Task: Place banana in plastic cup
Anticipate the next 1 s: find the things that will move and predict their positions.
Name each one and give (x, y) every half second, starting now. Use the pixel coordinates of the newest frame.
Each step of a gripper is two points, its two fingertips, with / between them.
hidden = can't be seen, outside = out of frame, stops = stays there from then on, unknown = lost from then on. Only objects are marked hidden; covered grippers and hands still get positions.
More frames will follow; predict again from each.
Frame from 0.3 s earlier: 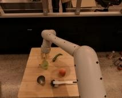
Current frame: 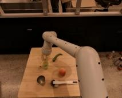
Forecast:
robot's right gripper: (43, 61)/(43, 61) (46, 63)/(39, 60) (49, 63)/(37, 59)

